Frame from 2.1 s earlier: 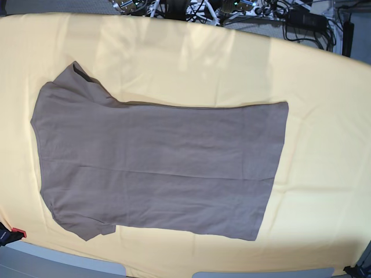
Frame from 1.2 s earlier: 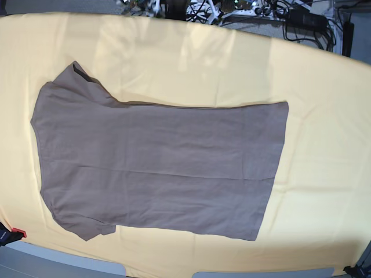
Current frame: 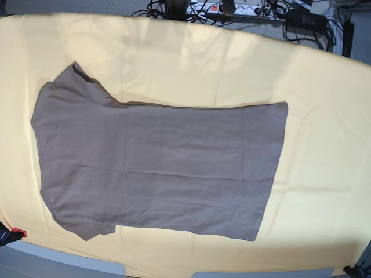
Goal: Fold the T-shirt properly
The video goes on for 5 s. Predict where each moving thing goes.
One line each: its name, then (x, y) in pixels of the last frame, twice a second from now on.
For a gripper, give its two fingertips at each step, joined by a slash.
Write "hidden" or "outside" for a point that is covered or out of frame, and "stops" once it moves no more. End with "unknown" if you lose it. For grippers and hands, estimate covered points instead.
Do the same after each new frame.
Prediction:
grey T-shirt: (150, 162) (150, 162) (150, 162) (150, 162) (150, 162) (150, 161) (150, 160) (152, 146) (151, 135) (150, 125) (150, 115)
robot's left gripper: outside (255, 8)/(255, 8) (272, 76)/(272, 75) (291, 115)/(285, 92) (272, 132)/(271, 110) (267, 129)/(266, 116) (271, 126)/(271, 124) (277, 105)/(277, 104) (282, 60)/(283, 58) (285, 56)/(286, 54) (273, 87)/(273, 85)
robot's right gripper: outside (98, 2)/(97, 3) (84, 78)/(84, 79) (93, 69)/(77, 84) (91, 63)/(76, 77) (79, 71)/(65, 85) (61, 95)/(59, 96) (60, 59)/(59, 60) (53, 20)/(52, 21) (56, 22)/(55, 24) (61, 64)/(60, 65)

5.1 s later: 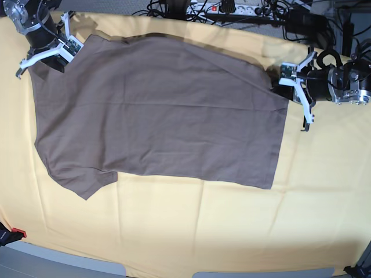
grey T-shirt: (150, 114) (149, 119) (149, 124) (148, 126) stops
robot's left gripper: (272, 92)/(272, 90) (276, 112)/(276, 110) (269, 127)/(269, 125) (266, 125)/(266, 123) (270, 138)/(269, 120) (276, 102)/(280, 83) (273, 98)/(277, 81) (275, 101)/(278, 81) (274, 101)/(277, 81) (271, 102)/(274, 83) (271, 101)/(271, 100)
robot's right gripper: (64, 68)/(63, 70) (57, 79)/(56, 81) (54, 90)/(53, 91) (53, 102)/(52, 103) (58, 99)/(42, 114) (63, 60)/(49, 77) (54, 62)/(44, 74) (49, 65)/(45, 68) (49, 62)/(42, 71) (51, 62)/(44, 70) (49, 64)/(45, 69)

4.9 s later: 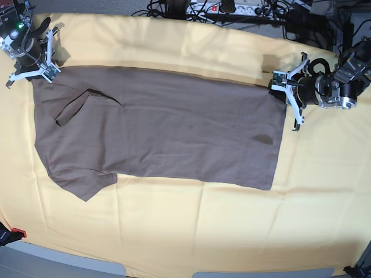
grey T-shirt: (148, 127) (148, 126) (148, 126) (152, 116) (152, 93) stops
robot's left gripper: (271, 97)/(271, 96) (269, 111)/(270, 103) (271, 108)/(271, 107) (279, 89)/(279, 88) (284, 60)/(285, 59) (281, 63)/(285, 47) (287, 88)/(290, 69) (292, 149)/(287, 131) (298, 156)/(289, 151) (260, 138)/(255, 135) (263, 148)/(262, 148)
robot's right gripper: (51, 62)/(45, 69) (47, 67)/(42, 73) (44, 72)/(42, 74) (44, 53)/(43, 55) (40, 33)/(39, 35) (43, 20)/(33, 38) (44, 32)/(31, 52) (13, 87)/outside (8, 90)/outside (14, 110)/outside (20, 153)/(6, 152)

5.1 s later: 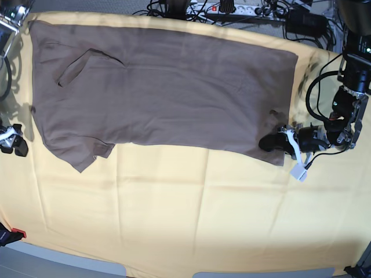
grey T-shirt: (153, 92) (155, 99) (157, 105) (157, 114) (155, 118) (155, 113) (153, 104) (151, 98) (151, 95) stops
robot's left gripper: (262, 148)/(262, 148) (262, 148)/(262, 147) (262, 154)/(262, 154) (254, 180)/(254, 180) (248, 171)/(248, 171) (249, 158)/(249, 158) (261, 143)/(261, 143) (258, 127)/(258, 127) (265, 125)/(264, 124) (266, 125)/(266, 125) (269, 125)/(269, 124)
robot's right gripper: (26, 156)/(13, 155) (66, 157)/(54, 155) (61, 159)/(61, 159) (50, 185)/(49, 185) (57, 174)/(56, 174) (53, 143)/(52, 143) (43, 140)/(42, 140) (42, 125)/(41, 125) (42, 120)/(41, 120) (40, 121)/(40, 121) (44, 114)/(44, 114)

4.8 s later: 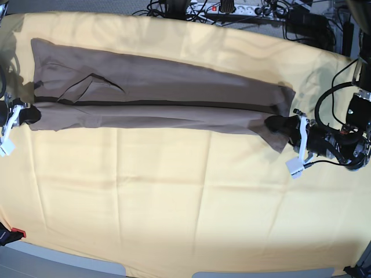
grey T-shirt: (151, 94) (151, 94) (151, 94) (151, 95) (150, 96) (150, 96) (150, 96) (150, 96) (141, 96) (128, 95) (117, 94)
robot's left gripper: (268, 125)/(267, 124) (273, 120)/(266, 108) (301, 140)/(293, 131) (313, 134)/(303, 129) (299, 114)/(289, 111) (280, 106)/(272, 102) (282, 114)/(273, 111) (264, 114)/(262, 114) (257, 118)/(256, 117) (215, 123)/(214, 123) (163, 121)/(162, 120)
robot's right gripper: (40, 119)/(40, 119) (49, 111)/(39, 116) (50, 124)/(49, 125) (64, 112)/(63, 112) (65, 109)/(65, 109) stops

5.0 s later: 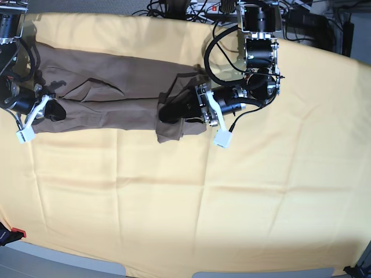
grey T-shirt: (117, 94) (115, 94) (115, 94) (114, 94) (114, 94) (114, 94) (114, 94) (111, 93) (102, 94) (104, 95) (121, 98)
robot's left gripper: (163, 121)/(162, 120) (148, 117)/(145, 111) (154, 115)/(154, 115) (200, 126)/(200, 126) (254, 123)/(254, 123) (265, 124)/(265, 124) (266, 125)/(266, 125) (279, 133)/(279, 133) (283, 133)/(283, 133) stops
robot's right gripper: (67, 107)/(66, 108) (71, 108)/(66, 109) (42, 151)/(33, 152) (28, 108)/(19, 107) (35, 96)/(29, 92) (55, 95)/(51, 91) (55, 92)/(55, 92) (41, 107)/(40, 108) (31, 106)/(30, 106) (42, 120)/(41, 120) (91, 120)/(90, 121)

